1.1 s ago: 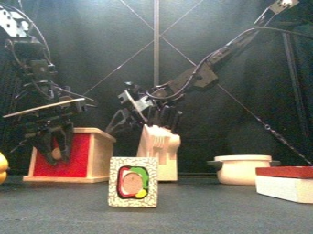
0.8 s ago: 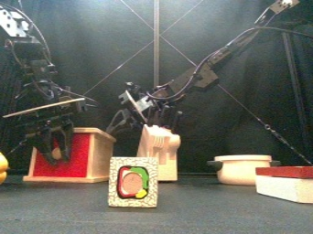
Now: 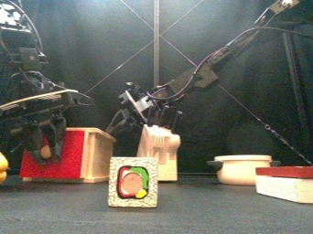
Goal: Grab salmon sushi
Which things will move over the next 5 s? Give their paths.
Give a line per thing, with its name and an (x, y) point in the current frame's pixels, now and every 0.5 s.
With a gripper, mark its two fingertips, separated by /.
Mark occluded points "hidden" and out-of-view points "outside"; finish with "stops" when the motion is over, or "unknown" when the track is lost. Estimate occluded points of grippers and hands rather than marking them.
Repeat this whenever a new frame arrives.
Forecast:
red wooden drawer with knob: (54, 154) (47, 151) (44, 150) (44, 152) stops
left gripper: (40, 163)/(56, 161) (25, 160)/(43, 156) (19, 159)/(36, 155) (14, 155)/(45, 143) (12, 150)/(54, 133) (20, 139)/(58, 119) (36, 111)/(61, 82) (59, 94)/(71, 62) (73, 82)/(73, 53) (76, 79)/(69, 55) (76, 82)/(71, 60)
right gripper: (106, 132)/(109, 134) (106, 132)/(109, 134) (106, 132)/(109, 134) (106, 132)/(109, 134) (106, 132)/(109, 134) (106, 132)/(109, 134) (106, 132)/(109, 134) (108, 121)/(111, 123) (114, 94)/(117, 98) (152, 89)/(155, 91) (228, 114)/(234, 115)

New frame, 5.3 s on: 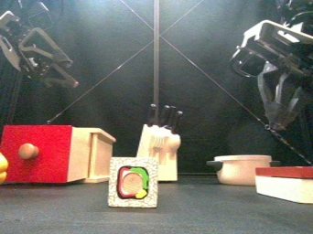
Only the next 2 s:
left gripper: (77, 85)/(71, 64) (75, 89)/(70, 69) (74, 92)/(69, 72) stops
right gripper: (272, 128)/(280, 129) (274, 145)/(293, 151) (269, 160)/(300, 168) (277, 179)/(308, 175) (279, 187)/(308, 182)

